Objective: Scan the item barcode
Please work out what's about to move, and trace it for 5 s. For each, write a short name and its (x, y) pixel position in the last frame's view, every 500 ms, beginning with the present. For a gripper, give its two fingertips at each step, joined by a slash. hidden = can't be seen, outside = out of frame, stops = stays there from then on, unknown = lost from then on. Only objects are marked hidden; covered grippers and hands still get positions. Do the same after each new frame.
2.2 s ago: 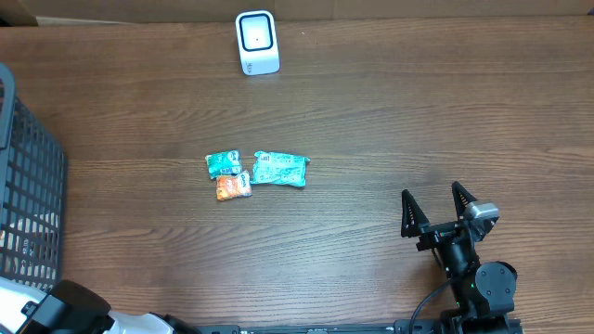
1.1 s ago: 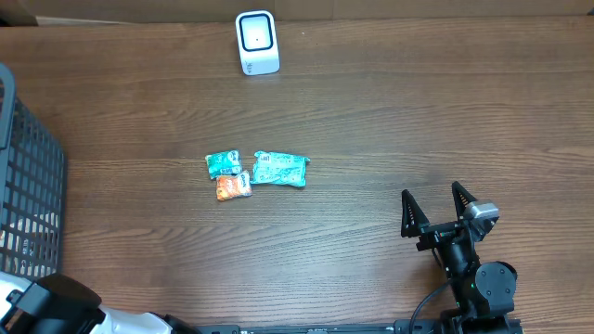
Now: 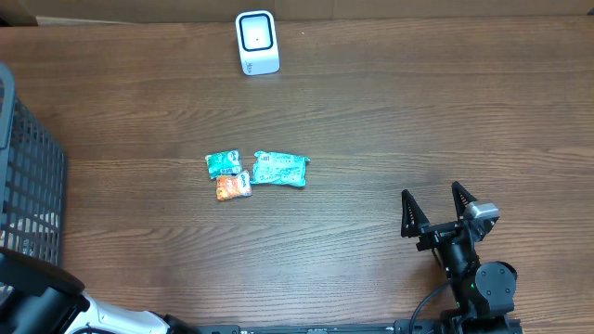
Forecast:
robot's left gripper: outside/(3, 220) (0, 259)/(19, 226) outside/(17, 230) outside/(22, 237) outside/(25, 238) (7, 265)/(14, 254) (19, 264)/(20, 264) outside outside outside/(4, 228) outside/(9, 224)

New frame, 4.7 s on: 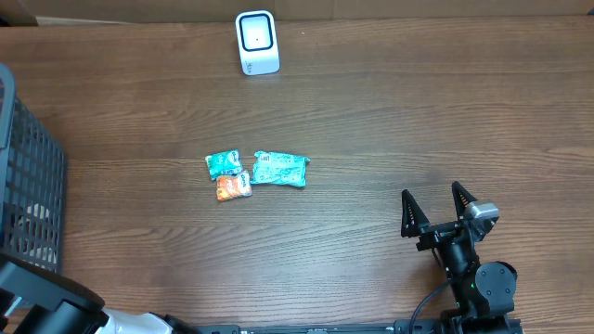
robot's left gripper: outside/(10, 229) outside/(6, 220) outside outside (2, 263)/(19, 219) (7, 257)/(16, 236) (14, 250)/(14, 250) outside outside (11, 274)/(29, 228) (17, 259)/(23, 242)

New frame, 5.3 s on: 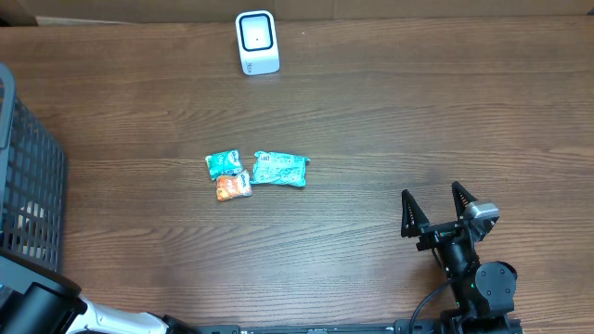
robot's left gripper: (12, 248)/(12, 247) (15, 253)/(16, 253) outside outside outside outside outside/(6, 171) outside/(8, 187) (10, 242)/(31, 198) (10, 250)/(32, 208) (18, 231)/(18, 229)

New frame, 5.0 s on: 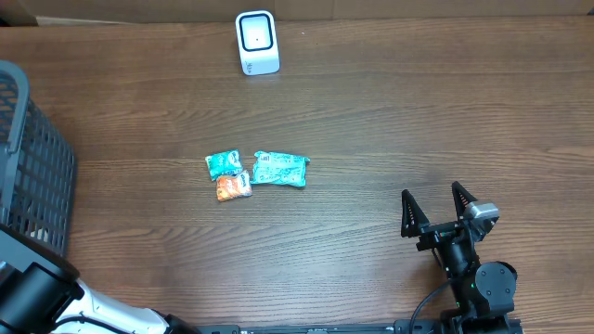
beige and brown snack pouch: hidden hidden hidden (30, 116) (171, 85) (240, 103) (290, 132) (321, 149) (322, 147) stops
robot's left gripper: (18, 231)/(18, 229) outside outside (11, 56)/(11, 56) (202, 76)/(202, 76) (280, 122)/(280, 122) (321, 161)/(323, 162) (301, 138)/(323, 148) (163, 71)/(196, 69) outside outside

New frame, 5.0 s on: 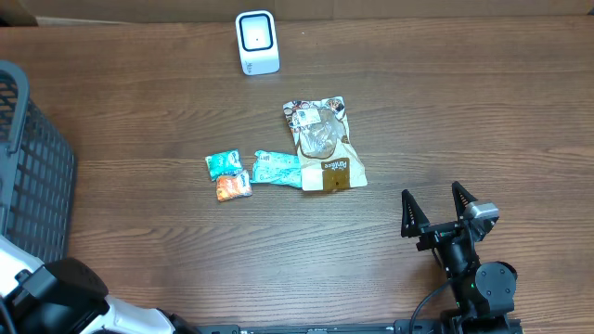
jar with green lid: hidden hidden hidden hidden hidden hidden hidden hidden (10, 84) (69, 113) (148, 134)
robot's left gripper: outside outside outside outside outside outside outside outside outside (43, 114)/(64, 98) (127, 120)/(148, 111)

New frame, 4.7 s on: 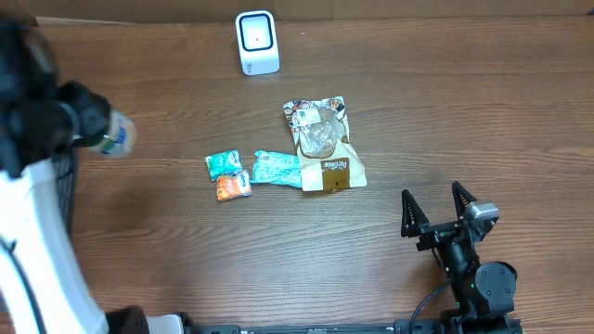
jar with green lid: (109, 132) (169, 127) (189, 123) (173, 140) (180, 155) stops
robot's left gripper: (79, 129)/(101, 115) (152, 108)/(172, 101) (176, 113)/(194, 108) (155, 141)/(172, 134) (163, 143)/(179, 135) (163, 153)/(188, 143) (154, 138)/(183, 127) (101, 106)/(155, 90) (50, 131)/(109, 103) stops

